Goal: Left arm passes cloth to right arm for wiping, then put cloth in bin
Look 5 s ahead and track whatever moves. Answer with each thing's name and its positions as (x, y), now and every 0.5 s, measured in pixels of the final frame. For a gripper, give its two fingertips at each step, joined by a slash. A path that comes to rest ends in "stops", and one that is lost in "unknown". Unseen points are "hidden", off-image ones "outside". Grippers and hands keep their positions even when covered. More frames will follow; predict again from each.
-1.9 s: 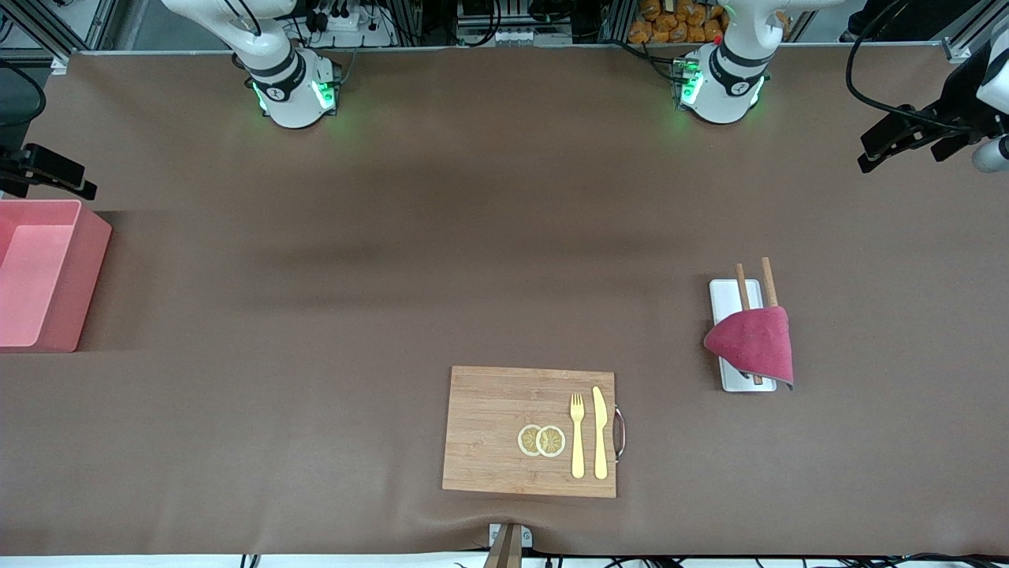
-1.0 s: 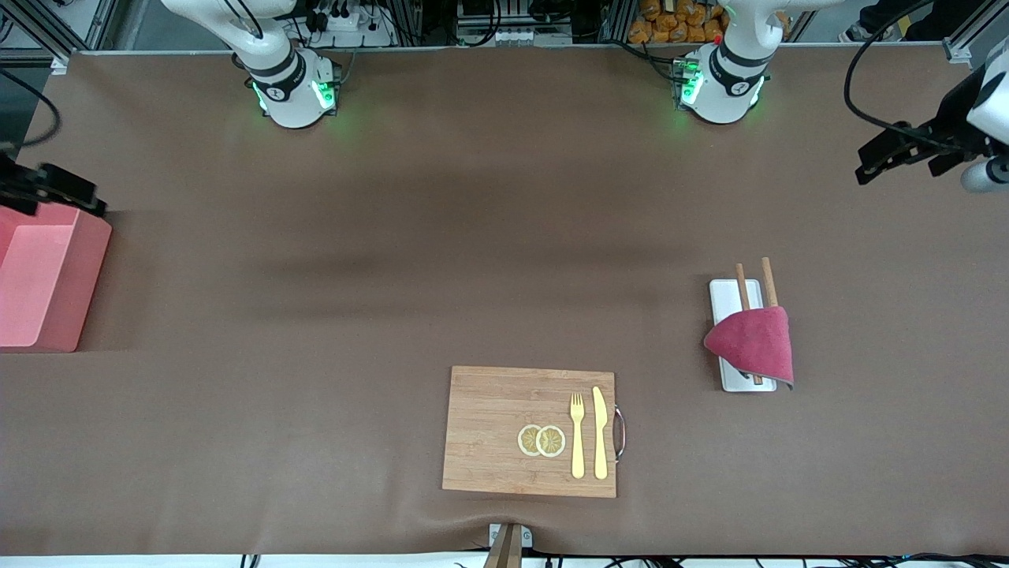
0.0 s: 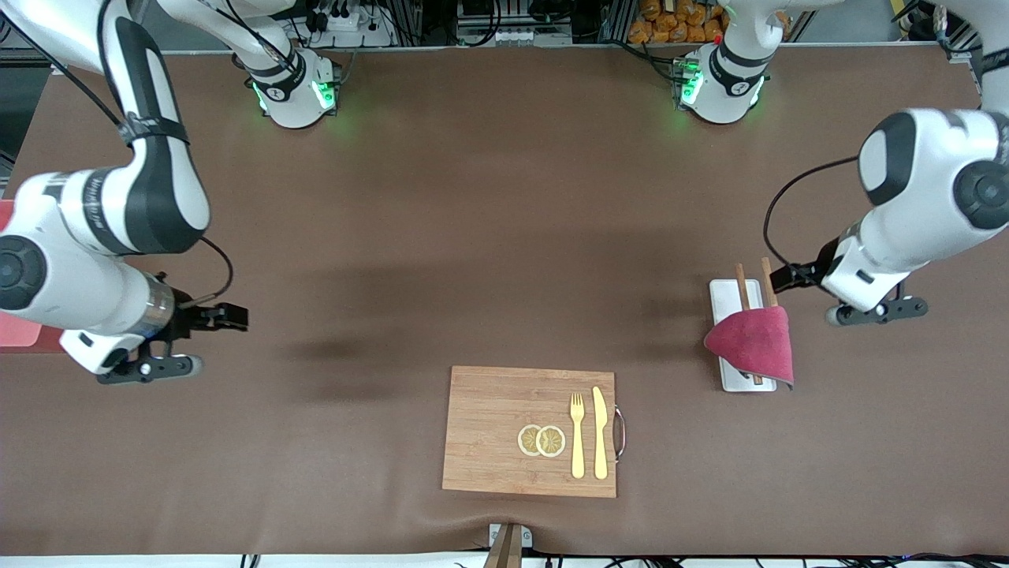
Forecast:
pink cloth: (754, 341) (754, 341) (754, 341) (754, 341) (754, 341) (754, 342) (742, 340) (681, 321) (597, 313) (513, 305) (453, 301)
robot's left gripper: (778, 289)/(825, 283) (764, 313)/(802, 309) (764, 314)/(792, 311) (765, 315)/(787, 312) (773, 315)/(781, 315) (777, 316)/(778, 316) (768, 312)/(769, 312) (682, 281)/(683, 281) (572, 262)/(573, 261) (468, 261)/(469, 260) (435, 279)/(435, 278)
robot's right gripper: (190, 332)/(242, 325) (225, 354)/(273, 347) (224, 354)/(263, 354) (246, 354)/(279, 357) (265, 357)/(298, 360) (262, 358)/(295, 361) (262, 358)/(295, 361) (268, 355)/(300, 360) (306, 337)/(335, 357) (355, 311)/(375, 351) (385, 291)/(401, 336)

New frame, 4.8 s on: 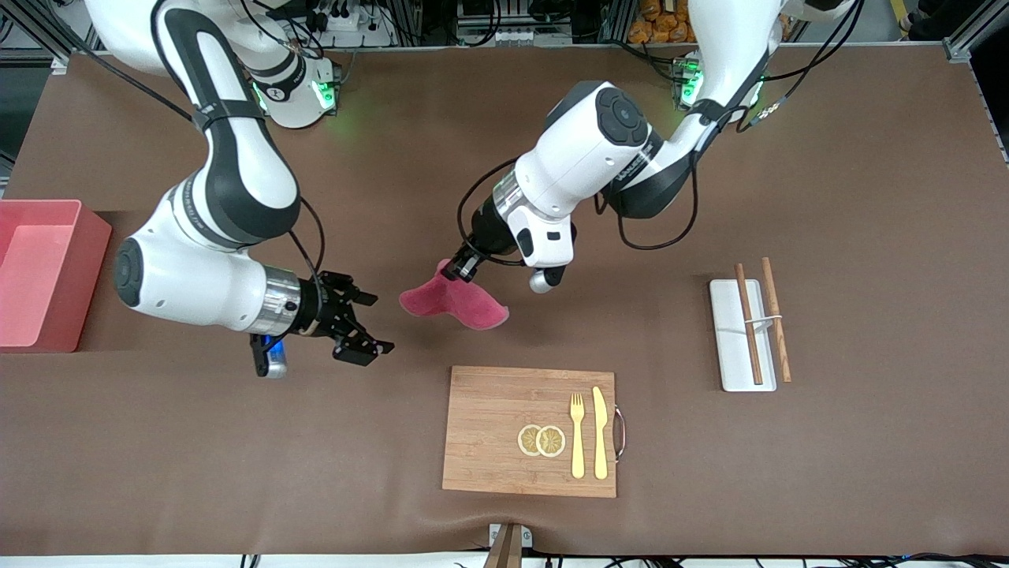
pink cloth: (456, 300) (447, 302) (438, 305) (403, 312) (359, 326) (324, 333) (238, 339) (168, 325) (134, 315) (178, 322) (249, 337)
robot's left gripper: (447, 274)/(447, 273) (423, 289)/(423, 288) (418, 288)/(418, 287) (416, 294)/(418, 283) (466, 316)/(481, 275) (574, 298)/(610, 263) (669, 269)/(718, 242) (782, 246)/(839, 229) (846, 228)/(905, 211) (876, 220)/(936, 203) (876, 204)/(938, 188)
robot's right gripper: (375, 302)/(391, 346) (393, 274)/(412, 318) (397, 291)/(405, 306) (369, 305)/(370, 306) (349, 303)/(350, 303) (285, 337)/(286, 338) (186, 343)/(187, 344) (94, 313)/(95, 313) (60, 296)/(62, 296) (150, 333)/(151, 334) (259, 355)/(260, 355)

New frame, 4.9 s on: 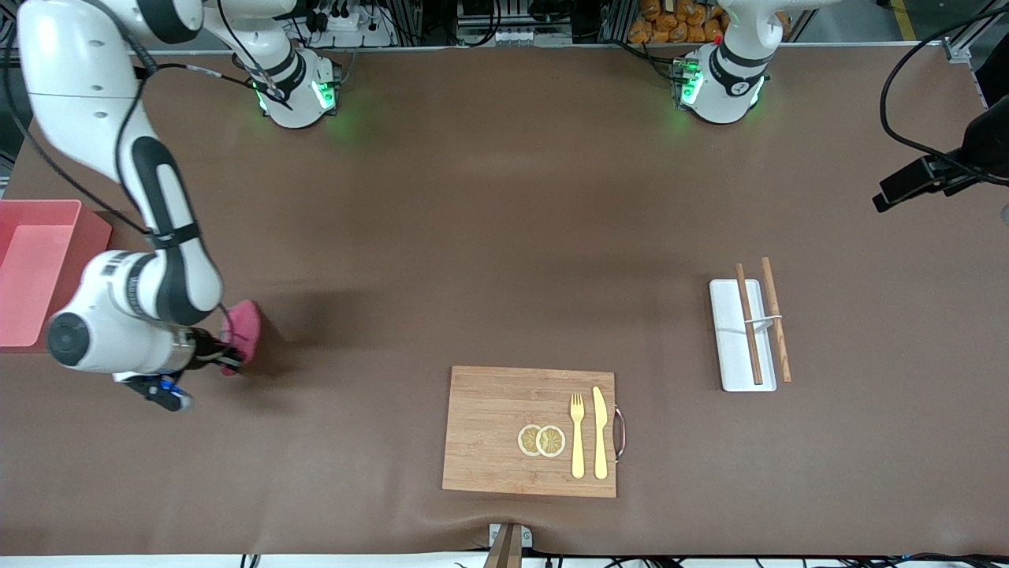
pink cloth: (240, 333) (298, 360) (226, 328) (70, 279) (16, 258) (29, 282) stops
robot's right gripper: (242, 353)/(242, 353) (308, 362)/(308, 363) (190, 315)/(191, 316) outside outside outside outside/(39, 267) (77, 262)/(133, 264) (57, 204)/(121, 207) (43, 174)/(109, 177) (41, 173)/(106, 174)

